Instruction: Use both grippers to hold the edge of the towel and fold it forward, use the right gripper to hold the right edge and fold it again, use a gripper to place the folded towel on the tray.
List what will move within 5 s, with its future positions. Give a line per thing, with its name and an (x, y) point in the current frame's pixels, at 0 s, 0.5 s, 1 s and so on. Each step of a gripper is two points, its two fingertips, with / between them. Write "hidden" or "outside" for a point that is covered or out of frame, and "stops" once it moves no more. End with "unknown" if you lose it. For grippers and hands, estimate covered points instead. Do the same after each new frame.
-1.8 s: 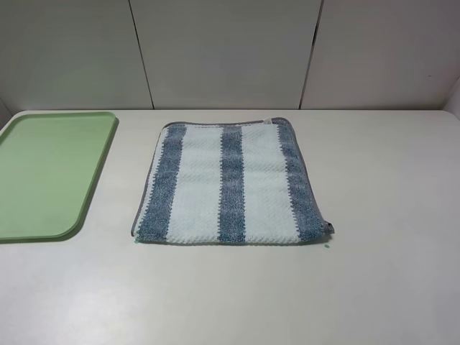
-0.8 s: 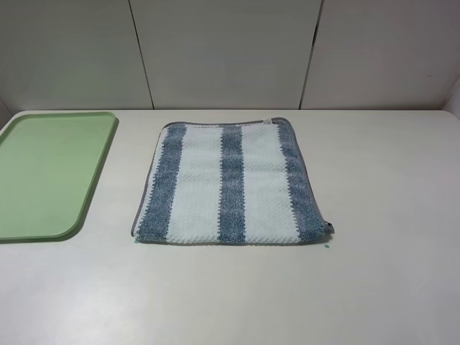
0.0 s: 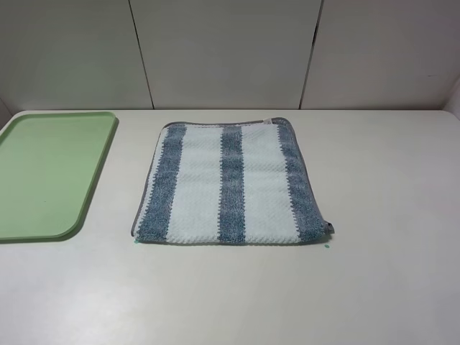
left gripper: outside outside outside (78, 130)/(57, 102) (129, 159)/(109, 129) (145, 183)/(127, 149) (145, 201)/(132, 163) (149, 211)/(141, 171) (150, 225)/(147, 181) (140, 246)/(143, 198) (145, 244)/(147, 196)
right gripper: outside outside outside (386, 74)/(401, 50) (325, 111)/(337, 84) (297, 143)/(305, 113) (285, 170)/(293, 136) (293, 196)/(296, 157) (309, 215)/(306, 172) (308, 233)/(303, 187) (311, 241)/(305, 195)

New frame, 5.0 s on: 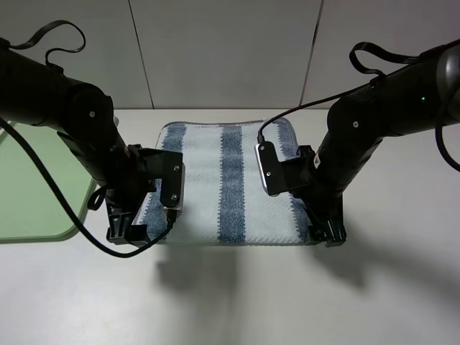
blue and white striped towel: (231, 184) (231, 184) (231, 184) (231, 184) (231, 184) (231, 188) (231, 192) (229, 193) (228, 195) (227, 196) (226, 200)
left gripper: (145, 244)/(147, 196) (145, 244)/(147, 197) (144, 244)/(147, 197) (147, 253)/(151, 205) (156, 265)/(159, 218) (159, 262)/(162, 226) (164, 244)/(165, 237) (159, 243)/(160, 237) (155, 243)/(156, 237) (148, 241)/(149, 234) (138, 242)/(139, 235)
right gripper: (311, 241)/(305, 195) (311, 253)/(305, 207) (310, 262)/(305, 215) (310, 262)/(305, 215) (310, 262)/(305, 216) (307, 258)/(303, 221) (301, 239)/(300, 233) (303, 235)/(302, 228) (304, 230)/(304, 224) (309, 232)/(308, 225) (311, 237)/(311, 230)

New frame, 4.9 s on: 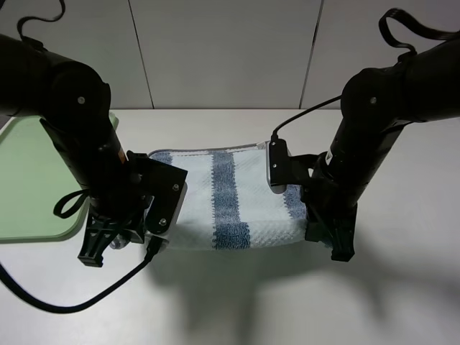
blue and white striped towel: (226, 199) (229, 205) (234, 216) (238, 221) (243, 217) (245, 215) (244, 214) (242, 213) (239, 209) (236, 205) (234, 201)
left gripper: (138, 241)/(139, 234) (135, 246)/(137, 239) (132, 258)/(134, 251) (133, 257)/(135, 249) (140, 235)/(142, 227) (147, 219)/(148, 212) (153, 210)/(154, 203) (158, 200)/(160, 194) (158, 194)/(159, 187) (157, 189)/(159, 183) (157, 186)/(158, 179)
right gripper: (309, 238)/(308, 231) (323, 235)/(322, 228) (341, 238)/(341, 231) (351, 231)/(350, 223) (346, 205)/(345, 198) (337, 193)/(336, 186) (327, 189)/(326, 182) (317, 185)/(316, 178) (309, 179)/(309, 173) (304, 173)/(303, 167) (298, 168)/(297, 161)

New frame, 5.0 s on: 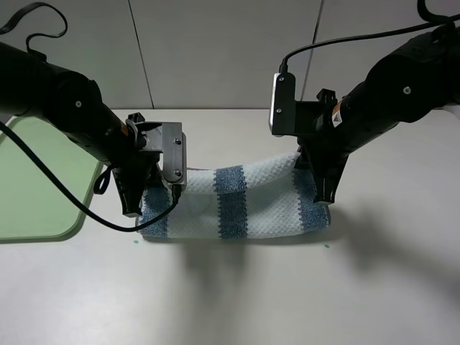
left gripper: (157, 185)/(158, 180) (164, 190)/(161, 170) (170, 196)/(164, 160) (159, 173)/(144, 142) (148, 151)/(124, 125) (100, 136)/(68, 111) (35, 141)/(2, 121) outside outside outside outside
right gripper: (298, 167)/(298, 162) (290, 172)/(292, 156) (281, 178)/(286, 149) (286, 178)/(297, 154) (291, 179)/(309, 158) (290, 184)/(322, 164) (283, 190)/(332, 173) (281, 184)/(336, 170) (279, 172)/(331, 157) (278, 176)/(330, 162) (272, 192)/(324, 183)

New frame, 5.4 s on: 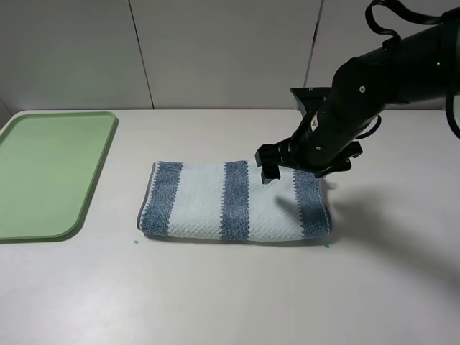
right gripper: (264, 183)/(317, 176) (287, 183)/(340, 179) (289, 183)/(341, 179) (294, 181)/(346, 177) (295, 184)/(346, 182) (292, 190)/(342, 187) (292, 193)/(342, 191) (297, 194)/(346, 194) (296, 199)/(336, 200) (301, 198)/(321, 199) (306, 197)/(311, 197)

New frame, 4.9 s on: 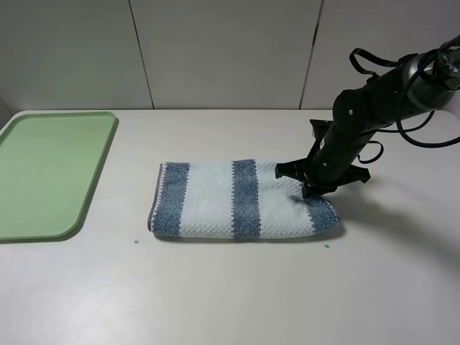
blue and white striped towel: (242, 200) (254, 202) (271, 203) (287, 201) (302, 198) (318, 196) (317, 195) (313, 195) (298, 199) (287, 202) (277, 205)
right gripper: (304, 197)/(309, 197) (316, 197)/(321, 196) (332, 187)/(337, 187) (346, 178)/(351, 178) (359, 171)/(364, 170) (372, 163)/(378, 163) (366, 160)/(371, 159) (354, 158)/(360, 157) (322, 162)/(328, 161) (298, 166)/(304, 165) (277, 171)/(283, 170)

